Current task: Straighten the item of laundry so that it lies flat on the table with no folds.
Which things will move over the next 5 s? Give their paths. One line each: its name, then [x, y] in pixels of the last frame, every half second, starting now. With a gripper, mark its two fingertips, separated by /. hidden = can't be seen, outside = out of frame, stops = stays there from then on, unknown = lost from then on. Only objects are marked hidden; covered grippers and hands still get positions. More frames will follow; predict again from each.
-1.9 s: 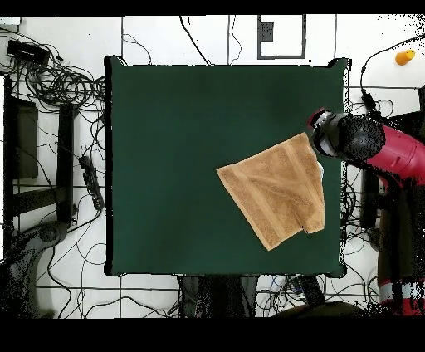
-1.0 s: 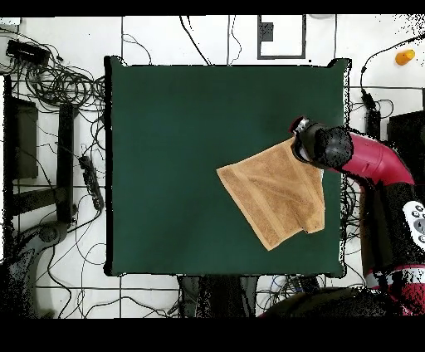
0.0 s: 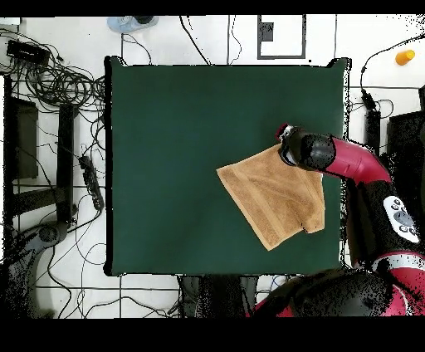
gripper: [285, 132]/[295, 139] [287, 133]/[294, 138] [291, 136]/[291, 136] [292, 136]/[292, 136] [289, 121]/[295, 125] [289, 114]/[299, 120] [288, 111]/[298, 118] [294, 110]/[305, 117] [309, 112]/[321, 119] [313, 117]/[325, 125] [303, 127]/[314, 133]

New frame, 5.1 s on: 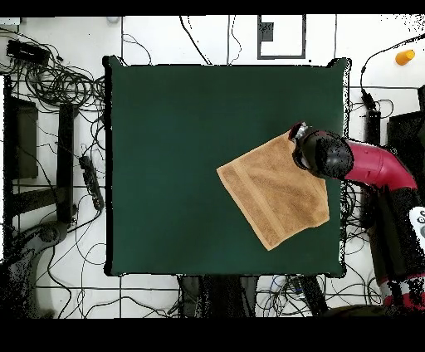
tan towel: [279, 183] [279, 183] [280, 181] [281, 179] [282, 176] [282, 174] [283, 170] [280, 165] [280, 161] stops
gripper: [300, 129]/[311, 135] [288, 135]/[299, 141] [290, 132]/[300, 138] [299, 129]/[302, 131] [301, 128]/[301, 128] [302, 126]/[302, 126] [302, 120]/[302, 120] [294, 113]/[294, 113] [287, 104]/[291, 106] [286, 92]/[298, 97] [288, 85]/[301, 90]

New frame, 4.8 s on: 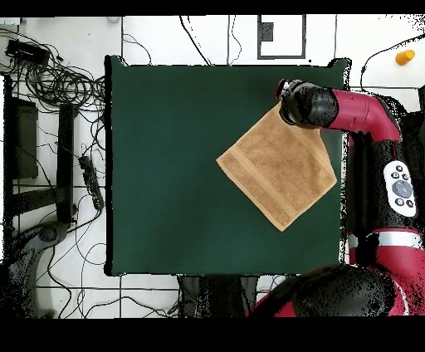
gripper: [287, 88]/[299, 93] [288, 85]/[300, 90] [282, 100]/[295, 104] [277, 123]/[290, 127] [277, 149]/[290, 152] [275, 156]/[288, 159] [264, 159]/[277, 162] [259, 162]/[271, 166] [257, 164]/[269, 168] [241, 164]/[253, 168] [234, 163]/[246, 168]

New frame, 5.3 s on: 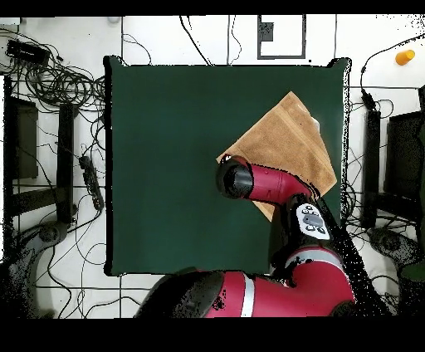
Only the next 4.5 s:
tan towel: [280, 161] [279, 161] [279, 161] [277, 161] [264, 160] [249, 159] stops
gripper: [235, 161]/[246, 166] [236, 161]/[244, 165] [240, 161]/[240, 161] [240, 162]/[240, 162] [227, 159]/[227, 159] [206, 154]/[206, 154] [206, 152]/[206, 152] [202, 140]/[210, 150] [211, 124]/[219, 135] [233, 117]/[242, 128]

